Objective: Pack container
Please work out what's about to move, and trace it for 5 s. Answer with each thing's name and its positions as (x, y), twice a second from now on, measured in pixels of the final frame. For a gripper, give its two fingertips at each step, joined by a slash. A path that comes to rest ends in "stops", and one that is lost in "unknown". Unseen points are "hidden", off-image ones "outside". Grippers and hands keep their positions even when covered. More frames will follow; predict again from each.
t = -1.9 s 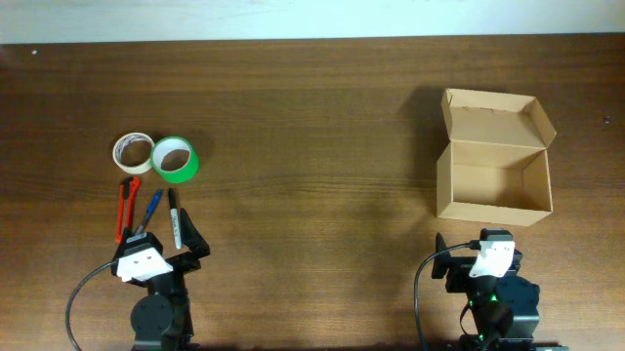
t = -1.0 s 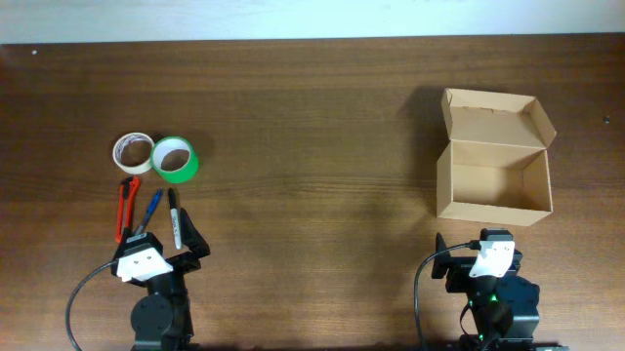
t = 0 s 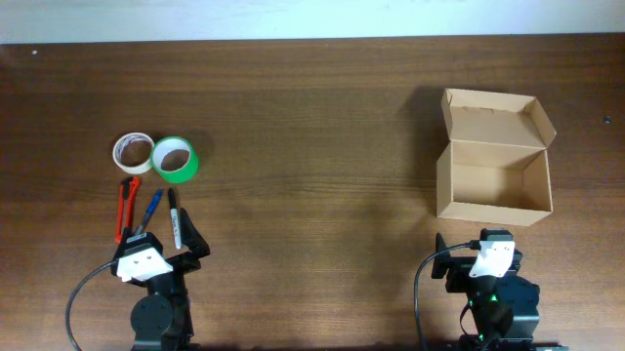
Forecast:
robot's left gripper: (131, 228)/(182, 210) (131, 228)/(182, 210) (157, 217)/(208, 211) (167, 211)/(220, 214) (160, 204)/(214, 205) (143, 189)/(202, 188) (49, 143)/(110, 128) (30, 142)/(86, 124) stops
robot's right gripper: (439, 235)/(489, 235) (440, 235)/(489, 235) (440, 235)/(489, 235) (440, 235)/(489, 235) (440, 234)/(489, 235) (453, 215)/(504, 222) (494, 136)/(548, 152) (468, 152)/(507, 166) (428, 161)/(467, 169) (435, 167)/(455, 171) (440, 166)/(440, 166)

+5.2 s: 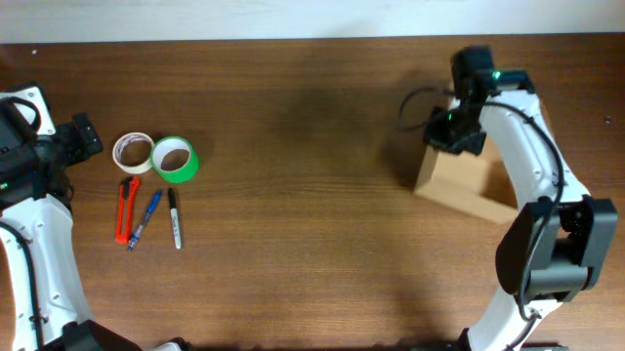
open cardboard box: (485, 152) (431, 68) (367, 77) (336, 98) (323, 115) (318, 125) (316, 133) (314, 143) stops
robot's right gripper: (436, 140)/(437, 140) (376, 82)/(376, 82) (301, 111)/(302, 111) (285, 129)/(286, 129) (269, 146)/(269, 146) (268, 149)/(268, 149) (265, 153)/(272, 154) (275, 140)/(289, 140) (362, 94)/(369, 95) (395, 89)/(405, 89) (454, 138)/(468, 139)

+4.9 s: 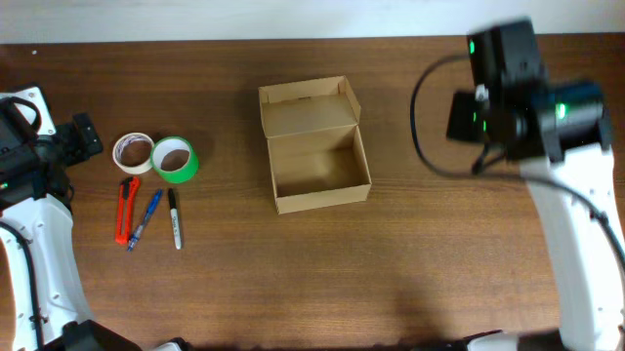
robot's left gripper: (30, 143)/(86, 125) (30, 143)/(86, 125) (30, 143)/(86, 125) (30, 143)/(86, 125) (30, 143)/(86, 125) (32, 142)/(88, 124) (101, 131)/(144, 123) (128, 150)/(157, 142) (137, 122)/(174, 122) (157, 137)/(188, 140) (180, 149)/(204, 153)
robot's right gripper: (465, 120)/(479, 121) (414, 176)/(415, 176) (373, 179)/(373, 179) (354, 176)/(354, 176) (429, 153)/(429, 153) (518, 104)/(561, 117) (510, 109)/(565, 126) stops

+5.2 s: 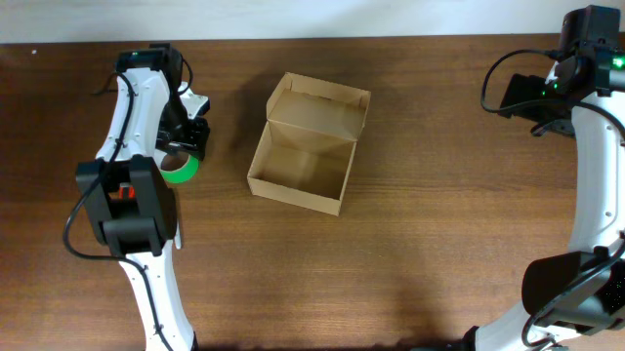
green tape roll: (175, 159) (175, 160) (177, 146) (214, 90) (303, 123) (316, 145) (315, 152) (318, 157) (320, 162) (325, 167) (325, 169)
robot's left gripper: (181, 153)/(205, 157) (189, 165)/(204, 167) (194, 161)/(195, 161) (242, 95)/(243, 96) (340, 137)/(341, 137) (322, 167)/(323, 167) (323, 167)/(323, 168) (327, 166)/(327, 167) (331, 177)/(332, 178) (335, 186)/(335, 186) (335, 184)/(336, 185)

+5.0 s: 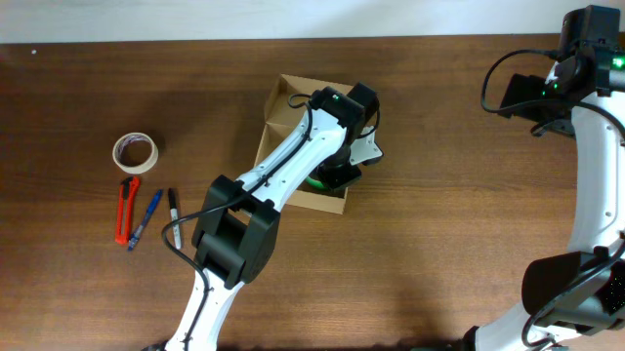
robot's left gripper: (335, 184)/(336, 185) (328, 176)/(338, 191) (307, 158)/(321, 175) (165, 98)/(199, 111) (147, 138)/(172, 141) (132, 152)/(153, 152) (140, 163)/(160, 162) (144, 163)/(161, 162) (150, 159)/(167, 159) (149, 150)/(166, 150) (162, 156)/(162, 156)

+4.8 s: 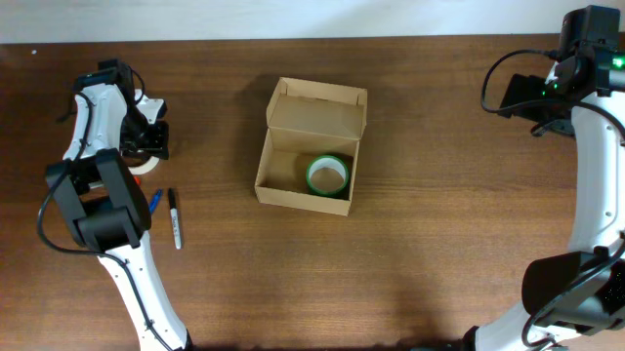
white masking tape roll: (138, 154) (140, 161) (166, 93) (264, 83) (302, 130) (311, 142) (326, 164) (323, 171) (324, 174) (326, 175) (328, 172)
robot's left gripper: (153, 156)/(170, 156) (162, 161)/(163, 161) (178, 92)/(178, 92) (301, 83)/(302, 84) (317, 139)/(317, 140) (324, 153)/(325, 153) (337, 176)/(338, 176) (333, 189)/(333, 190) (335, 193)/(336, 194) (336, 193)/(337, 193) (340, 182)/(340, 183)

